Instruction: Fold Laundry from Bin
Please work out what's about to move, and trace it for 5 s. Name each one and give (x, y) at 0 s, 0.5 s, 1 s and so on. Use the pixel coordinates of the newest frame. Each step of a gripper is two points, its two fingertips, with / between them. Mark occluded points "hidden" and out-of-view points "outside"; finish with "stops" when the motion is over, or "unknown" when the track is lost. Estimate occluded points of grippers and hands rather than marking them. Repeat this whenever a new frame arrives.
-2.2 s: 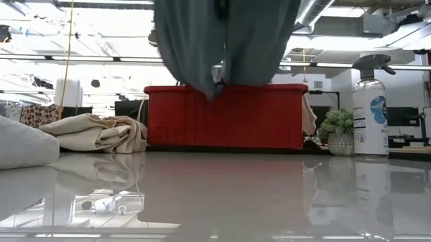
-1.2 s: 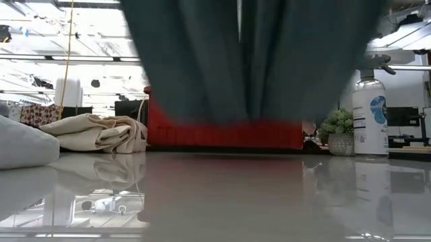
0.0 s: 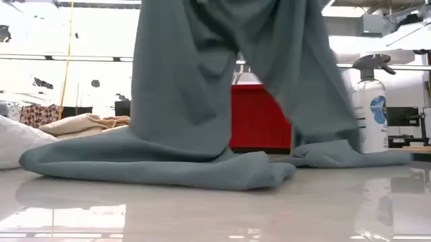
grey-green pants: (226, 94) (222, 97) (219, 101) (215, 104) (212, 118) (209, 116) (205, 114) (225, 99) (245, 83) (237, 91) (221, 131)
robot's left gripper: outside outside outside outside outside outside outside (206, 7)/(206, 7) outside (94, 50)/(94, 49) outside
robot's right gripper: outside outside outside outside (288, 1)/(290, 2) outside outside outside outside outside outside

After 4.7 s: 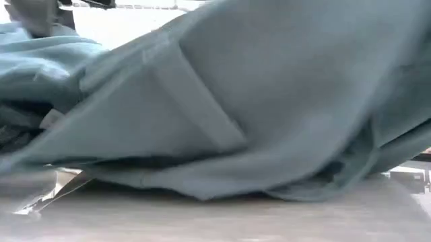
grey-green pants: (229, 101) (215, 151) (214, 150) (213, 148) (212, 148) (212, 148) (212, 148) (203, 146) (197, 148) (208, 165) (212, 171)
robot's left gripper: (45, 48)/(41, 36) outside (96, 49)/(118, 27) (106, 115)/(132, 106) (104, 145)/(130, 142) (104, 160)/(131, 158) (124, 168)/(127, 167) (176, 84)/(176, 84) (90, 7)/(90, 7) (99, 20)/(99, 20) outside
robot's right gripper: outside outside outside outside outside outside outside outside outside (309, 40)/(308, 53) (229, 91)/(234, 96)

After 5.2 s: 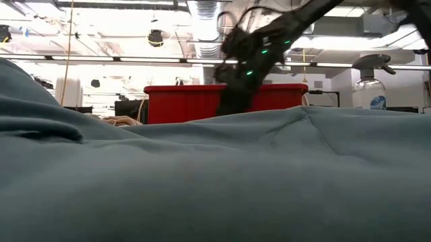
grey-green pants: (212, 171) (212, 171) (212, 175) (234, 167) (239, 169) (239, 169) (239, 169) (239, 169) (239, 169) (237, 164) (236, 153)
robot's left gripper: outside outside outside (134, 10)/outside (46, 65)/(57, 42) (19, 88)/outside (72, 95)/(50, 101) (72, 98)/(41, 107) (63, 118)/(21, 131) (68, 149)/(50, 160) (104, 38)/(104, 38)
robot's right gripper: (211, 119)/(218, 123) (206, 153)/(211, 147) (238, 123)/(238, 123) (284, 81)/(285, 80) (294, 50)/(301, 46) (291, 50)/(297, 49) (293, 51)/(300, 49) stops

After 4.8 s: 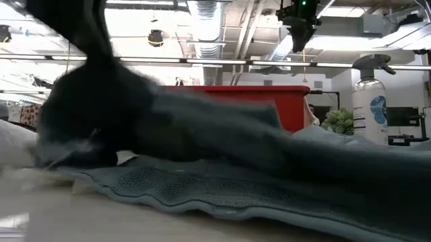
grey-green pants: (236, 158) (233, 150) (225, 158) (219, 160) (219, 160) (219, 160) (219, 160) (213, 156) (193, 138) (177, 113) (183, 88)
red plastic bin: (228, 117) (228, 117) (228, 117) (228, 117) (228, 117) (229, 117) (231, 117) (232, 113) (234, 102) hidden (240, 114)
robot's left gripper: (107, 68)/(107, 69) (50, 81)/(50, 81) (81, 48)/(81, 48) (67, 53)/(67, 53) (76, 51)/(76, 51) (69, 52)/(69, 52) (67, 51)/(67, 51) (93, 22)/(93, 22) outside outside outside
robot's right gripper: (296, 52)/(302, 50) (288, 52)/(292, 56) (248, 85)/(243, 87) (254, 150)/(249, 147) (259, 138)/(252, 134) (260, 140)/(253, 137) (265, 148)/(260, 145) (263, 122)/(263, 122) (294, 71)/(294, 71) (306, 38)/(306, 38) outside

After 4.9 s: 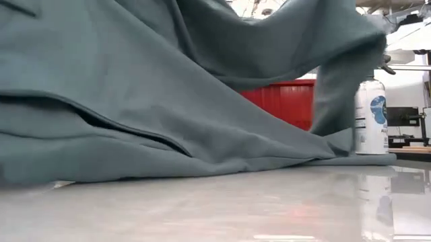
grey-green pants: (172, 91) (215, 81) (215, 114) (213, 137) (207, 145) (204, 147) stops
robot's left gripper: outside outside outside (105, 64)/(105, 64) (137, 88)/(139, 88) (122, 91)/(130, 90) (155, 55)/(160, 48) (167, 90)/(168, 88) (162, 81)/(163, 80) (155, 87)/(156, 86) (135, 129)/(137, 129)
robot's right gripper: outside outside outside (349, 72)/(349, 72) (331, 97)/(335, 96) (329, 96)/(336, 94) (273, 101)/(277, 101) (248, 146)/(249, 143) (242, 154)/(242, 152) (239, 141)/(239, 140) (250, 141)/(251, 140)

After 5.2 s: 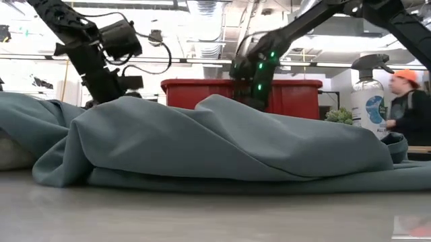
robot's left gripper: (132, 134)/(133, 134) (110, 113)/(114, 112) (108, 131)/(121, 127) (109, 149)/(121, 147) (118, 144)/(118, 144) (124, 135)/(127, 134) (119, 134)/(132, 133) (130, 153)/(143, 152) (140, 147)/(143, 147) (131, 130)/(132, 130) (115, 140)/(119, 141)
robot's right gripper: (250, 132)/(252, 131) (256, 88)/(260, 88) (251, 75)/(255, 77) (251, 75)/(254, 78) (253, 75)/(255, 78) (256, 75)/(257, 78) (256, 75)/(257, 79) (255, 76)/(257, 79) (256, 76)/(257, 79) (256, 76)/(257, 79) (266, 68)/(266, 73)

